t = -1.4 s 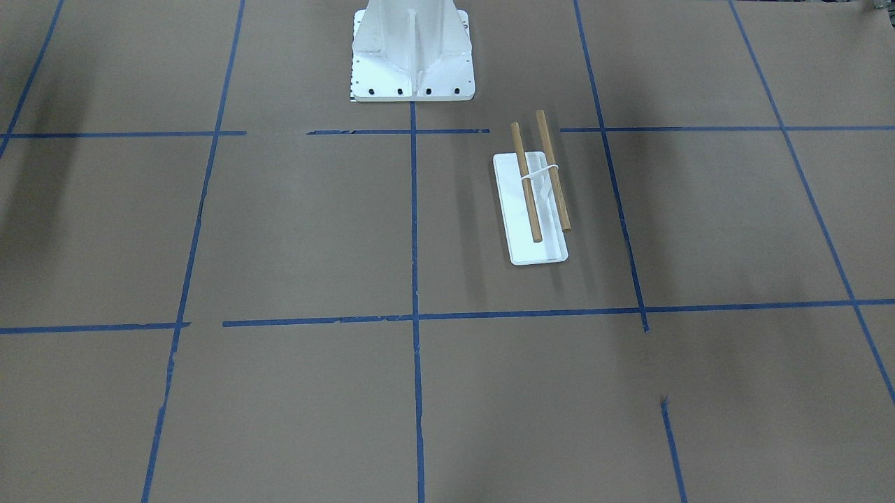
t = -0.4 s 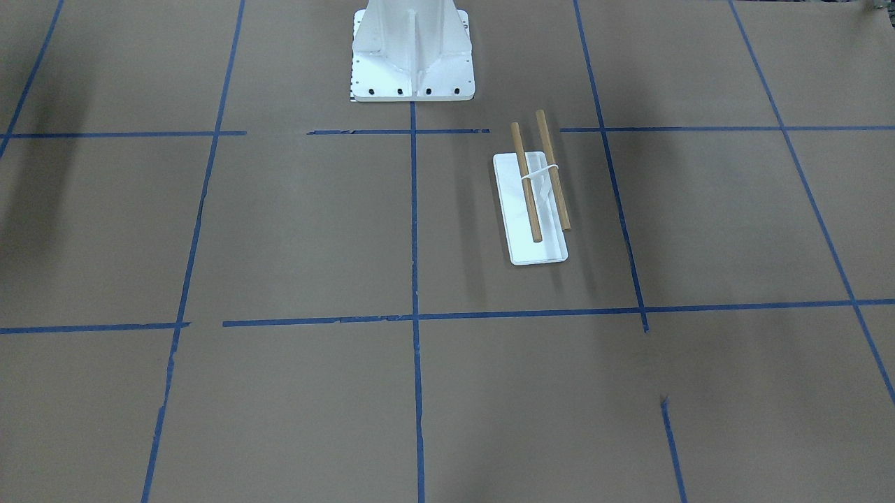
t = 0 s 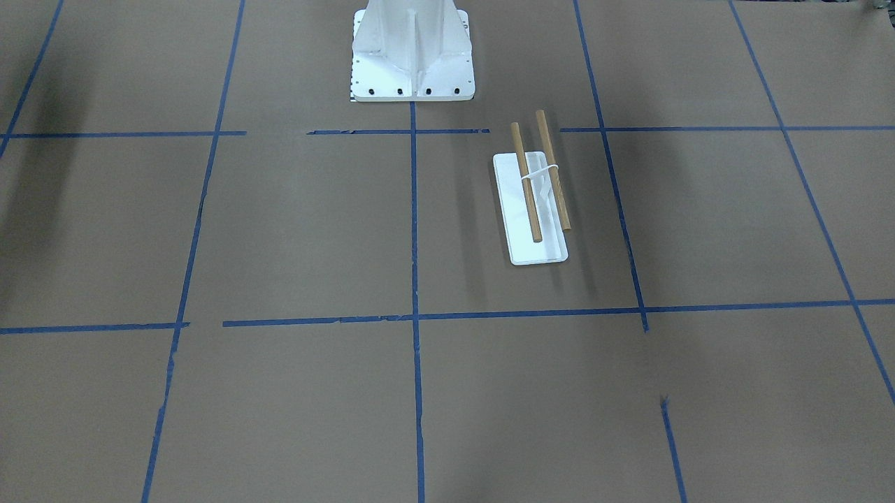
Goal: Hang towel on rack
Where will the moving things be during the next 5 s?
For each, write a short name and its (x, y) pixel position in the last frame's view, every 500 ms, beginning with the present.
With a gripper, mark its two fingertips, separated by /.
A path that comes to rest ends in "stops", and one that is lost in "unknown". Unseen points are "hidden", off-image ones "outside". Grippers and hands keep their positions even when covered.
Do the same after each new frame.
purple towel: hidden hidden hidden hidden hidden hidden hidden (99, 233) (169, 230) (278, 225) (305, 222)
robot's left gripper: outside outside outside outside outside outside outside outside/(843, 188) (741, 219)/(693, 190) (568, 199)/(532, 189) (478, 206)/(441, 211)
robot's right gripper: outside outside outside outside outside outside outside outside (141, 200)/(138, 201) (245, 185)/(242, 187) (289, 170)/(287, 171)

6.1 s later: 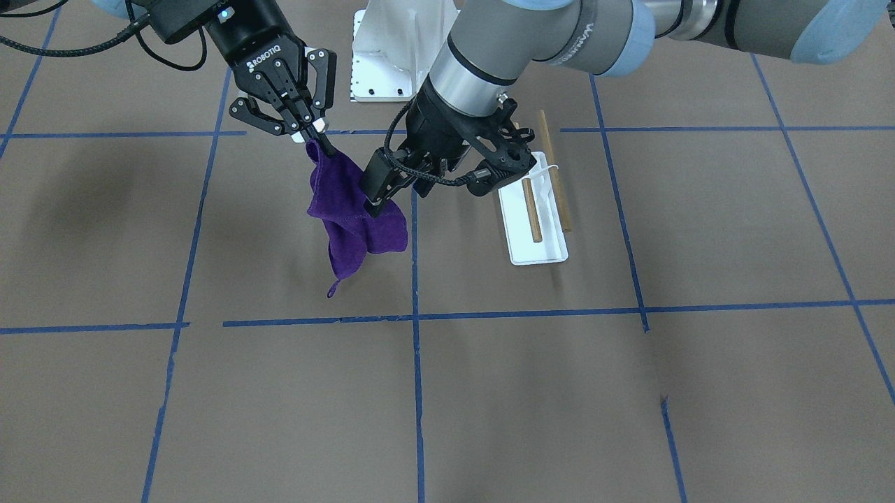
purple towel: (354, 215) (358, 213) (371, 218) (386, 223) (402, 229) (445, 224) (489, 218) (532, 213) stops
robot's left gripper: (418, 193)/(372, 210) (401, 190)/(357, 208) (382, 189)/(357, 199) (373, 194)/(372, 194) (403, 200)/(402, 200) (462, 184)/(461, 184) (526, 174)/(525, 174) (586, 187)/(585, 187) (604, 193)/(603, 192) (627, 205)/(603, 194) (713, 211)/(661, 195)
robot's right gripper: (327, 156)/(325, 158) (333, 149)/(331, 151) (336, 146)/(333, 148) (334, 146)/(331, 148) (327, 128)/(288, 153) (248, 153)/(190, 177) (168, 184)/(100, 203) (102, 191)/(30, 212) (88, 190)/(16, 211) (50, 188)/outside outside

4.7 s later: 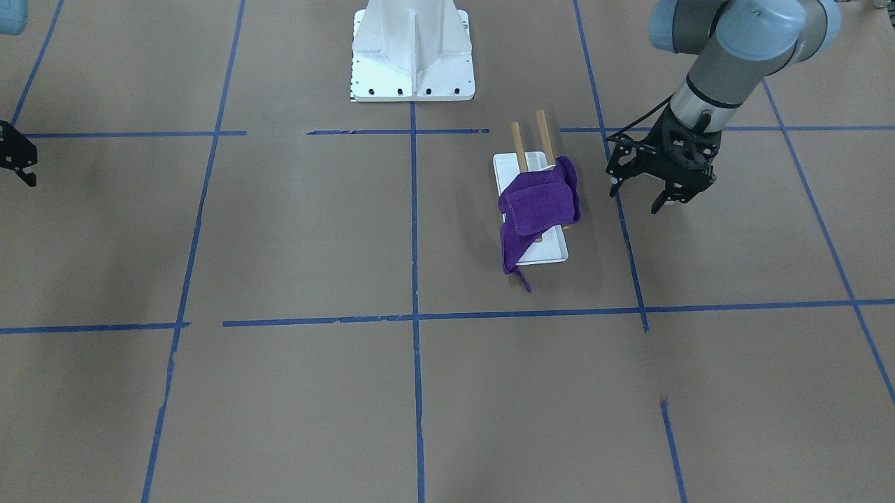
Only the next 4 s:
robot's left gripper: (649, 209)/(615, 195) (758, 208)/(707, 193) (885, 195)/(830, 180) outside/(882, 154) outside outside outside stops
robot's right gripper: (34, 183)/outside outside outside outside stops

